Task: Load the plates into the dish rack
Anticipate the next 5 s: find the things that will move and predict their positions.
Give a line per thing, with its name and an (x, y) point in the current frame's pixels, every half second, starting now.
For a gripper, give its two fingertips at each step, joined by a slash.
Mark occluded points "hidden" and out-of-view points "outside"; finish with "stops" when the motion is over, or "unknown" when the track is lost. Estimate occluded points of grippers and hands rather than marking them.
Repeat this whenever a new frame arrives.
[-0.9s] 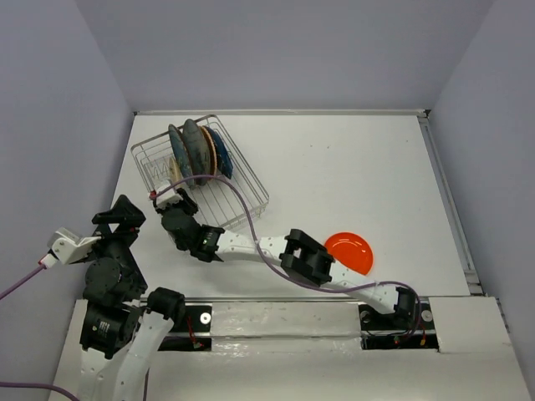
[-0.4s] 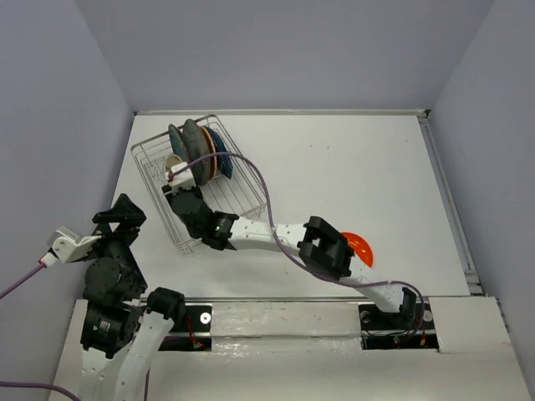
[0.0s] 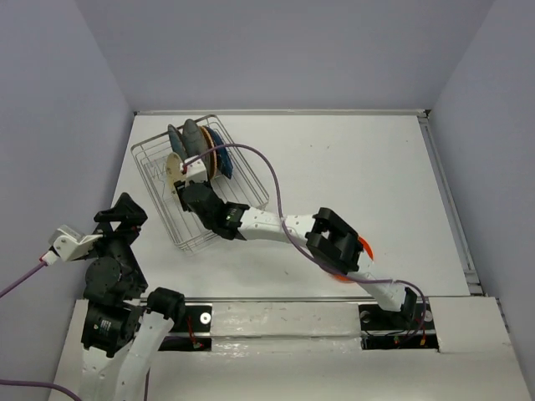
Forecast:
orange plate: (348, 256) (348, 256) (348, 256) (348, 256) (346, 255) (337, 249) (321, 241) (313, 237) stops
left gripper: (125, 192)/(146, 216) (125, 192)/(147, 216) (145, 190)/(160, 218) (161, 195)/(186, 206) (170, 198)/(198, 203) (170, 199)/(198, 205) (175, 197)/(204, 202) (205, 194)/(235, 203) (259, 204)/(289, 224) (310, 215)/(336, 243) (322, 234)/(333, 226)
right gripper: (176, 185)/(185, 181) (181, 185)/(196, 180) (226, 190)/(238, 171) (316, 227)/(330, 229) (353, 245)/(365, 254) (347, 247)/(357, 252) (337, 239)/(344, 244) (331, 233)/(344, 242) (344, 207)/(362, 225) (382, 191)/(395, 220) (392, 194)/(402, 224)

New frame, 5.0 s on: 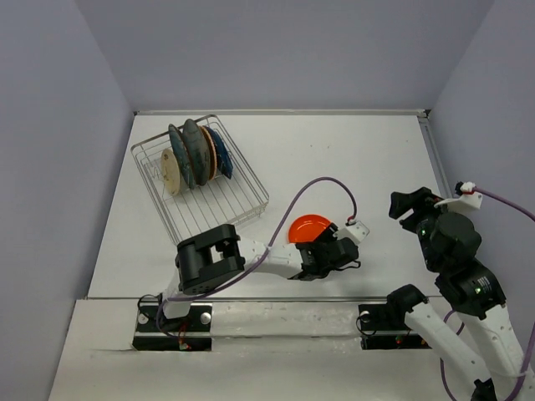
orange plate: (313, 237) (312, 236) (304, 227) (285, 206) (222, 164) (157, 152) (151, 146) (164, 153) (161, 167) (165, 176) (166, 178)
left gripper: (323, 234)/(333, 226) (323, 236)/(334, 228) (316, 230)/(324, 223) (287, 208)/(294, 207) (223, 165)/(232, 161) (161, 150)/(167, 145) (153, 147)/(159, 141) (163, 152)/(168, 148) (161, 165)/(166, 161) (154, 172)/(173, 156) (155, 169)/(171, 134)
right gripper: (392, 194)/(402, 224) (395, 195)/(405, 226) (398, 197)/(407, 228) (391, 199)/(402, 230) (344, 213)/(364, 233) (335, 213)/(357, 234) (332, 218)/(355, 237) (330, 219)/(354, 238) (329, 220)/(354, 239) (335, 212)/(360, 234) (348, 196)/(375, 223)

